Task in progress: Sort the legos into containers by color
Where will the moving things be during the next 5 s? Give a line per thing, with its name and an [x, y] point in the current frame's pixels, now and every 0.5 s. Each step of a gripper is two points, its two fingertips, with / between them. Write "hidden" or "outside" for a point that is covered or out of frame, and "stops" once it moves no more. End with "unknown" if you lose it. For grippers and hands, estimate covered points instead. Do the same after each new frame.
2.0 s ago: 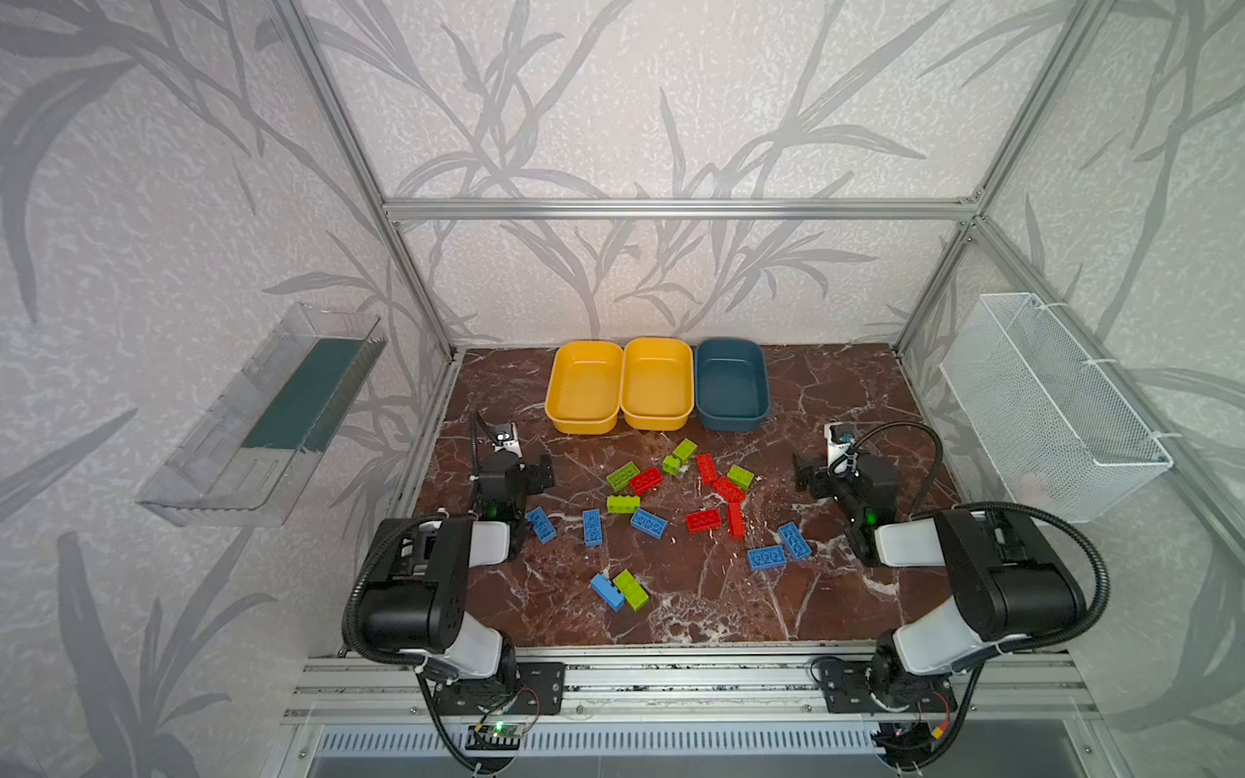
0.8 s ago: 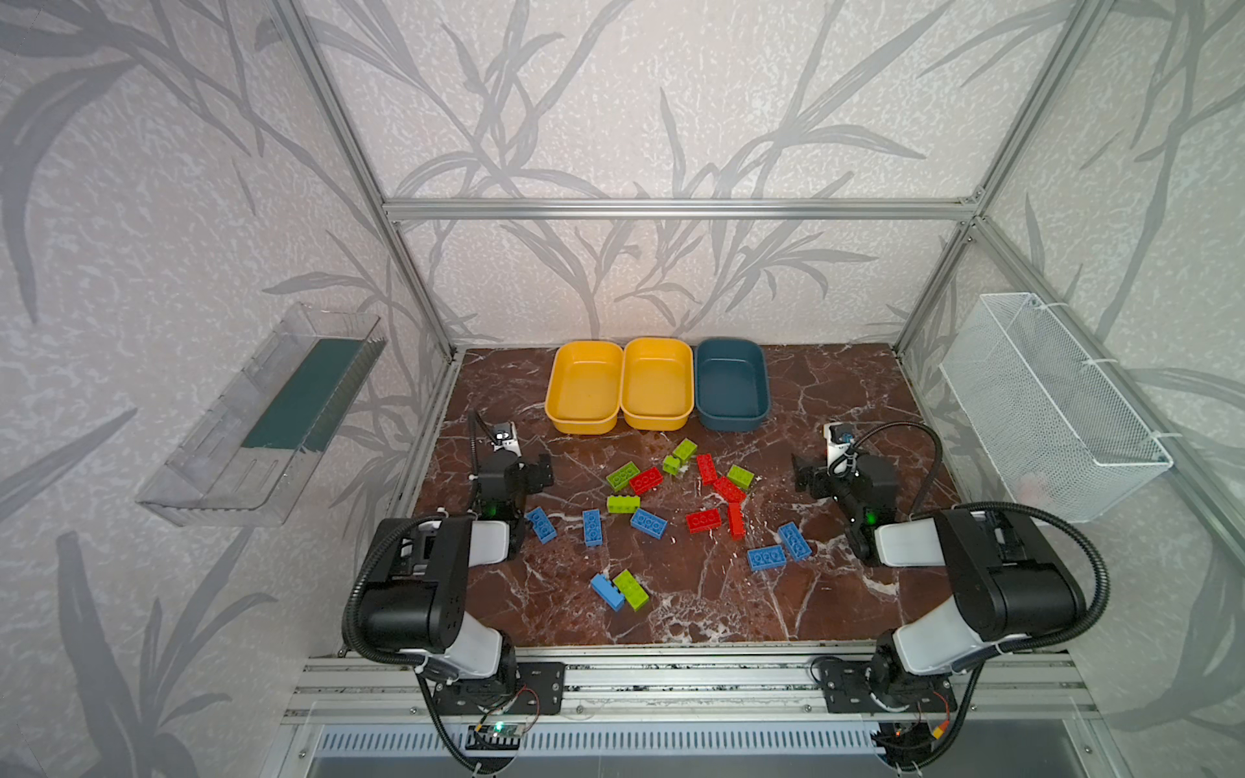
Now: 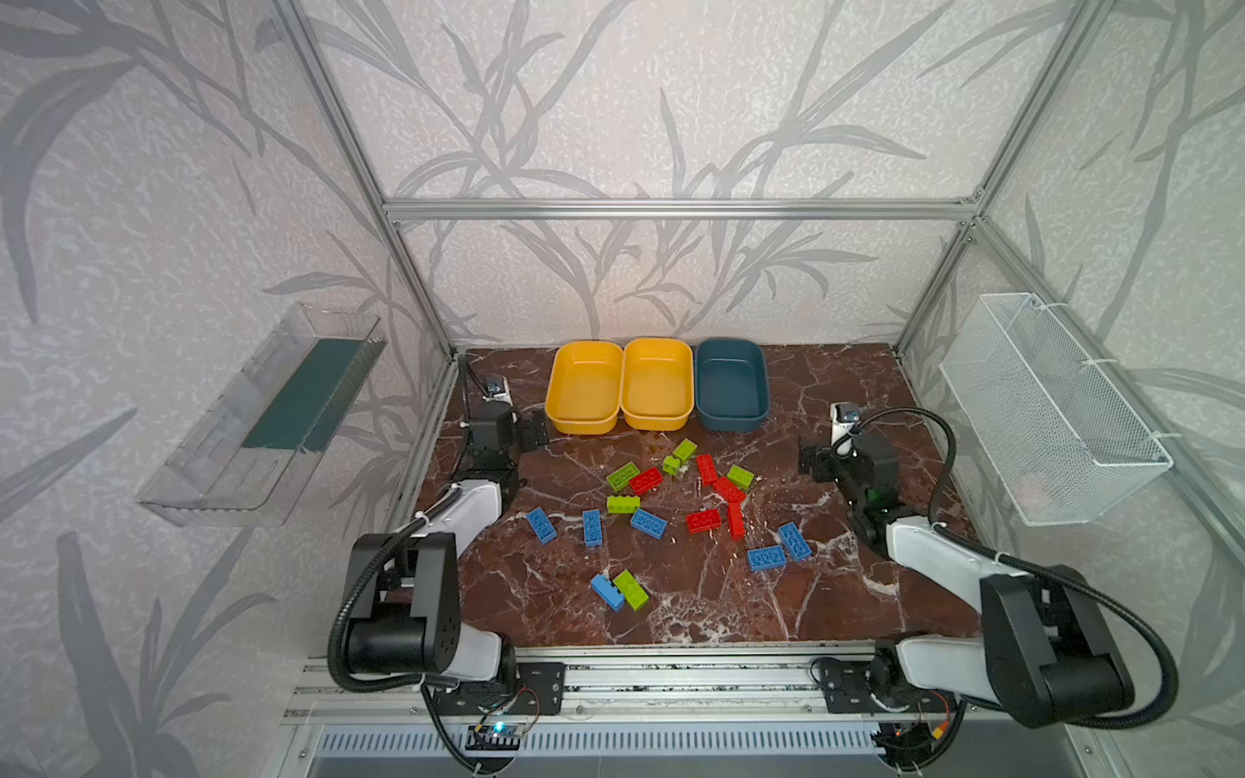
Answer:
robot's left gripper: [488, 418]/[535, 412] [541, 406]/[588, 405] [611, 414]/[661, 427] [596, 418]/[648, 434] [604, 418]/[654, 434] [602, 412]/[651, 426] [605, 410]/[653, 426] [604, 409]/[652, 425] [604, 409]/[652, 423] [609, 398]/[657, 411] [605, 391]/[653, 404]
robot's right gripper: [802, 437]/[849, 434] [787, 449]/[838, 445] [763, 457]/[813, 451] [731, 469]/[772, 466] [726, 472]/[765, 483] [729, 474]/[762, 486] [729, 474]/[756, 485] [734, 477]/[755, 484] [737, 461]/[759, 464] [721, 399]/[743, 401] [722, 388]/[742, 390]

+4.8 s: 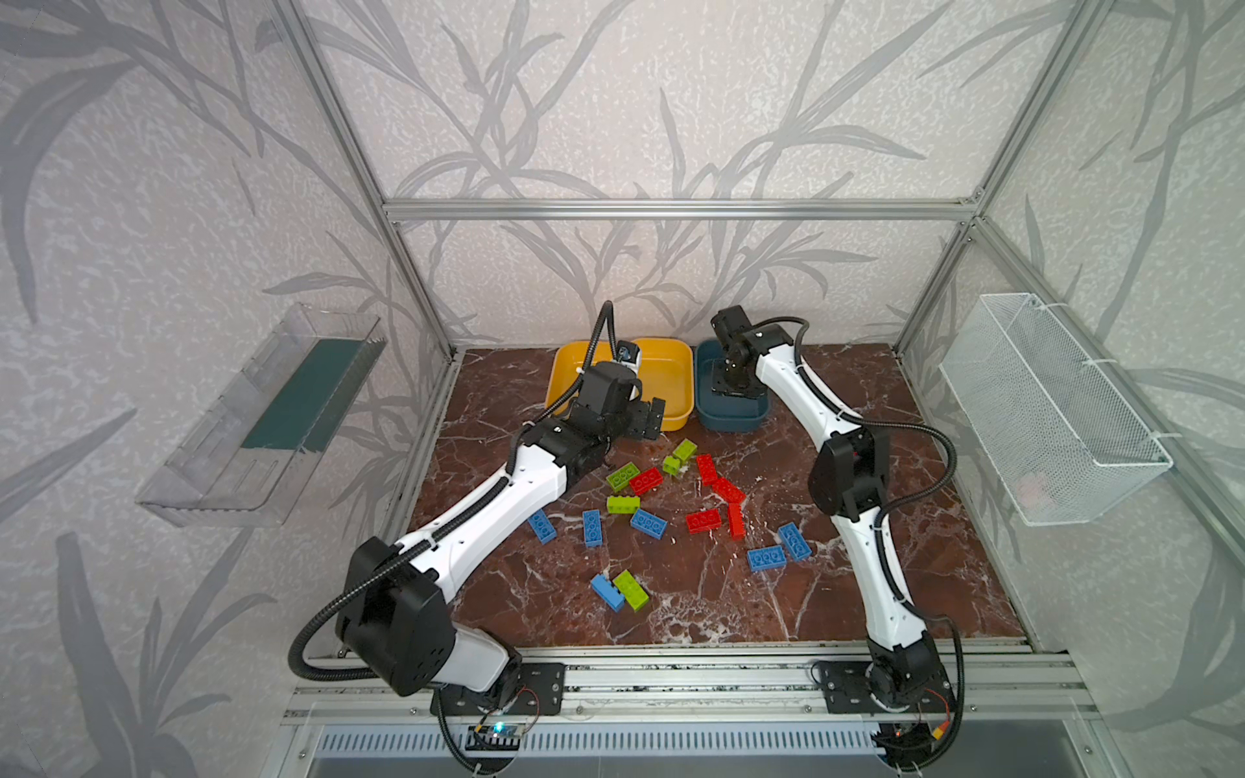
green lego brick: [685, 449] [685, 449] [685, 449] hidden hidden hidden [689, 461] [696, 449] hidden hidden [710, 385]
robot's left gripper: [608, 390]/[657, 403] [601, 393]/[649, 405] [583, 410]/[633, 422] [574, 422]/[625, 430] [568, 424]/[619, 432] [568, 425]/[619, 435] [570, 426]/[620, 437] [578, 426]/[628, 437] [601, 408]/[648, 420] [607, 399]/[654, 411] [599, 408]/[647, 420]
robot's right gripper: [720, 388]/[740, 390] [714, 382]/[747, 385] [696, 392]/[733, 391] [672, 459]/[707, 460] [665, 448]/[697, 451] [670, 447]/[698, 451] [678, 449]/[692, 451] [690, 447]/[704, 448] [723, 391]/[736, 393] [712, 362]/[733, 368] [704, 369]/[728, 374]

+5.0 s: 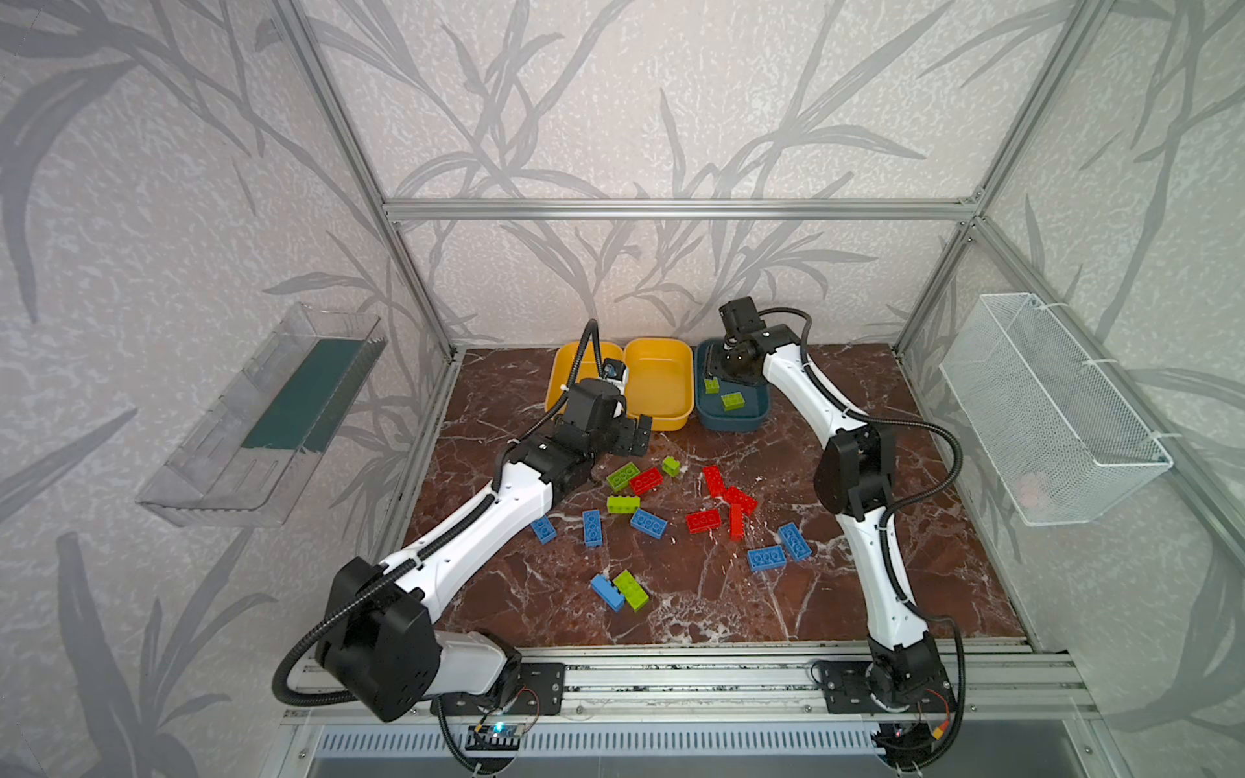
small green lego brick: [671, 467] [671, 467] [671, 467] hidden hidden hidden hidden hidden hidden hidden [726, 370]
robot's left gripper: [599, 407]/[647, 420] [589, 421]/[638, 433] [571, 443]/[621, 452] [565, 446]/[615, 452] [570, 445]/[620, 452] [578, 437]/[627, 445] [583, 433]/[631, 441] [591, 417]/[639, 426] [592, 408]/[641, 417] [579, 427]/[628, 436] [551, 448]/[603, 450]
robot's right gripper: [704, 369]/[728, 374] [685, 422]/[712, 422] [657, 461]/[683, 458] [656, 464]/[678, 459] [663, 470]/[679, 466] [668, 466]/[681, 463] [695, 427]/[708, 425] [729, 380]/[741, 380] [713, 368]/[738, 370] [704, 393]/[739, 391] [626, 457]/[666, 440]

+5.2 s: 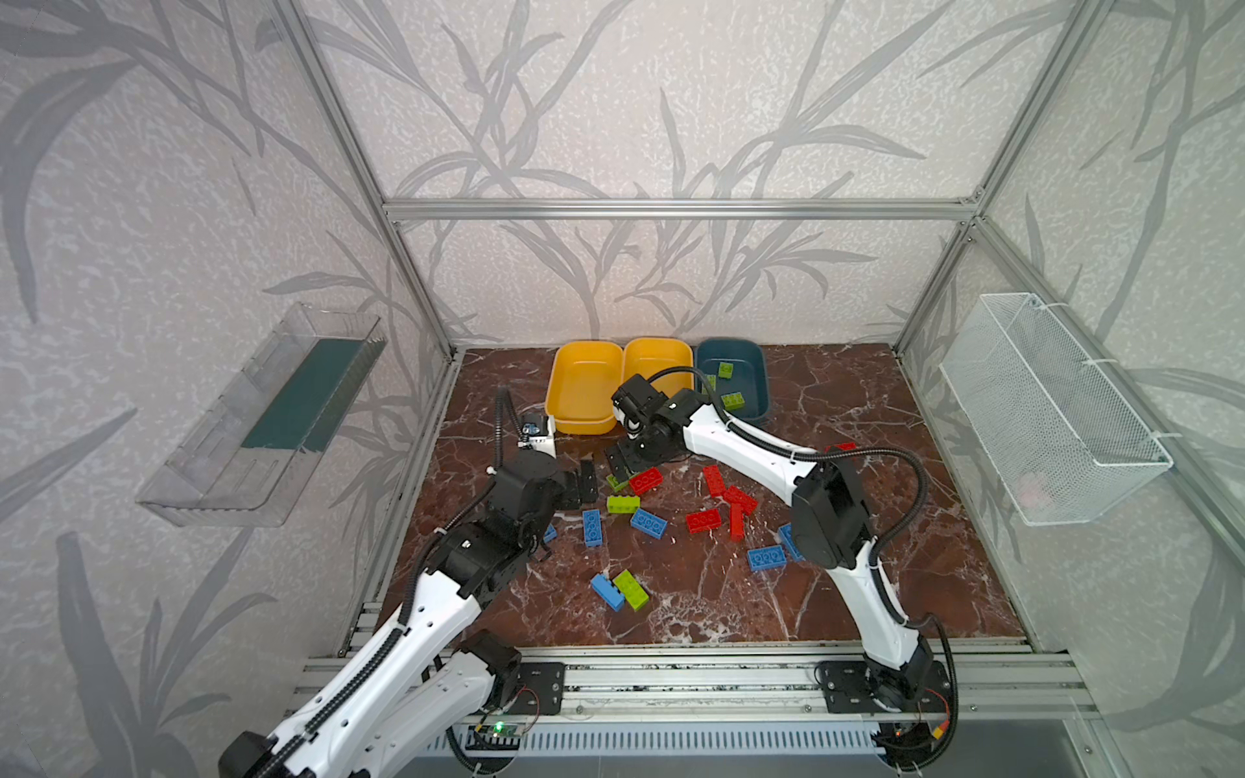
long green lego brick: [622, 475] [622, 475] hidden hidden hidden hidden [731, 387] stops
robot's left gripper: [538, 457]/[591, 456] [523, 466]/[577, 462] [531, 465]/[584, 461] [537, 461]/[589, 458] [553, 446]/[604, 445] [596, 404]/[644, 408] [601, 401]/[648, 407] [570, 439]/[620, 445] [533, 479]/[584, 472] [512, 497]/[564, 488] [501, 509]/[555, 503]
robot's right gripper: [614, 470]/[653, 452] [596, 479]/[633, 460] [604, 489]/[636, 469] [612, 487]/[635, 472] [650, 414]/[676, 403] [716, 380]/[742, 378] [708, 374]/[742, 376] [678, 391]/[716, 384] [623, 501]/[653, 484] [609, 508]/[649, 497] [598, 497]/[641, 495]

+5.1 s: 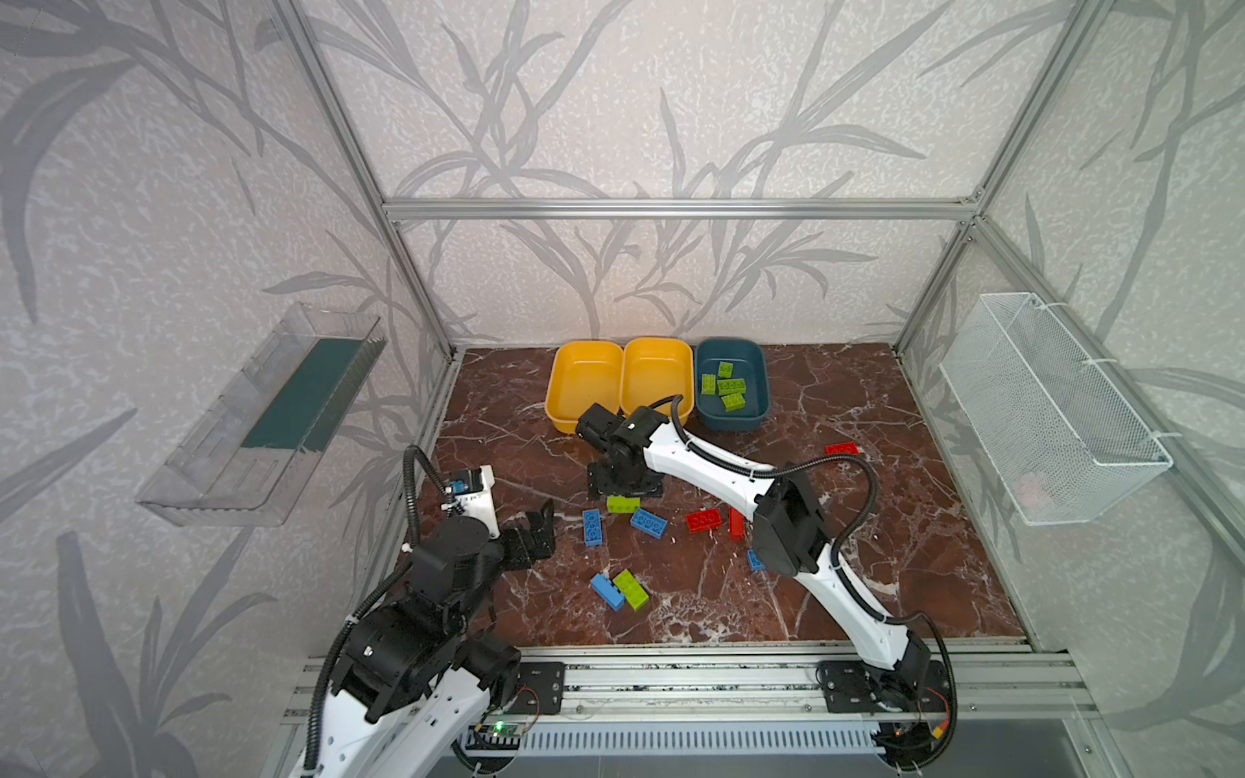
long green lego brick: [622, 504] [622, 504] [624, 504] [628, 499] [682, 433] [723, 389] [718, 389] hidden [718, 389] stops
robot's left gripper: [498, 509]/[552, 503] [497, 509]/[552, 504] [500, 506]/[555, 502] [517, 490]/[571, 488] [547, 463]/[599, 463] [585, 428]/[634, 427] [575, 440]/[624, 436] [535, 499]/[584, 489] [520, 546]/[567, 528] [512, 560]/[557, 537] [511, 560]/[556, 534]
robot's right gripper: [597, 496]/[640, 494] [605, 506]/[646, 504] [607, 508]/[640, 506] [616, 506]/[645, 503] [673, 432]/[703, 433] [714, 386]/[740, 391] [700, 375]/[737, 381] [664, 487]/[694, 480] [640, 610]/[665, 590] [631, 623]/[654, 600] [631, 603]/[647, 589]

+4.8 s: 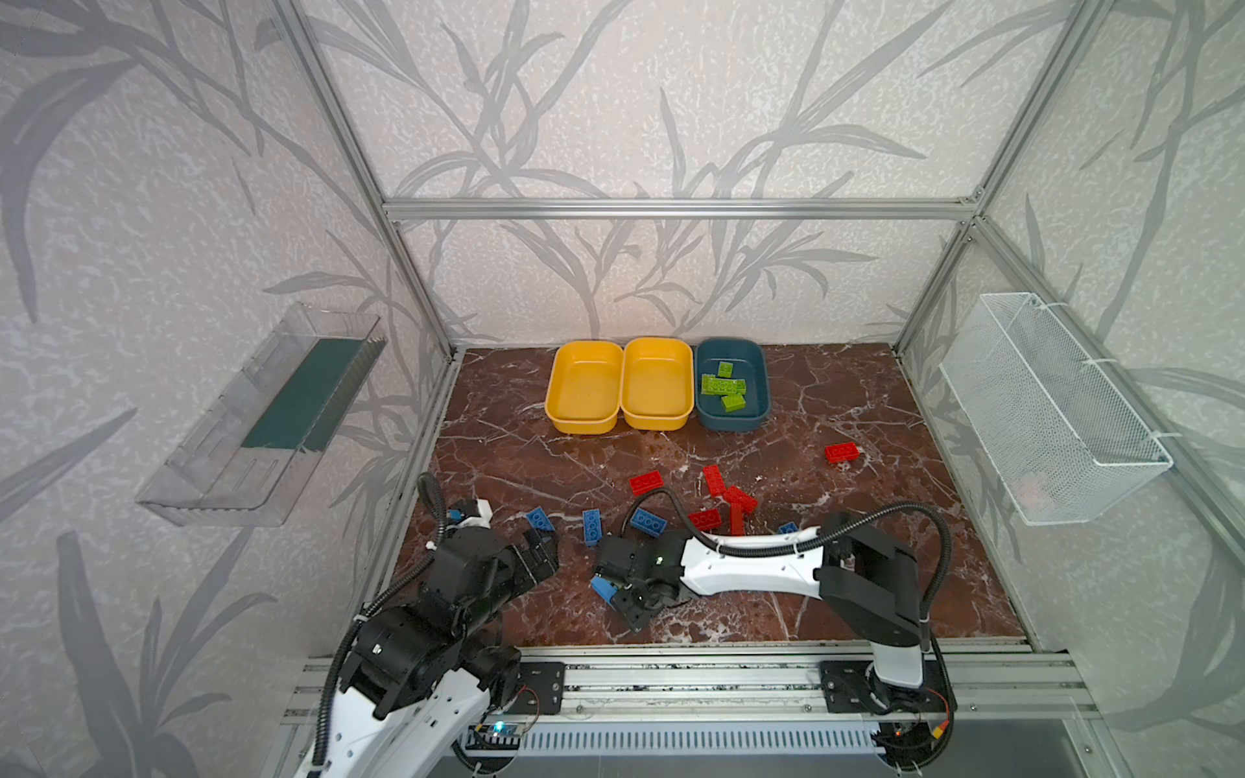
long green lego brick: hidden hidden [708, 432] [725, 399] stops
robot's left gripper: [512, 562]/[557, 537] [518, 553]/[564, 528] [548, 498]/[596, 479] [577, 442]/[626, 429] [580, 435]/[628, 424] [598, 456]/[643, 447] [616, 487]/[657, 475] [623, 489]/[665, 477] [627, 484]/[667, 472] stops
robot's right gripper: [626, 615]/[648, 595] [640, 587]/[653, 578] [688, 476]/[701, 473] [718, 402]/[730, 403] [702, 365]/[730, 366] [741, 422]/[784, 424] [765, 473]/[813, 479] [765, 492]/[812, 496] [774, 499]/[822, 499] stops

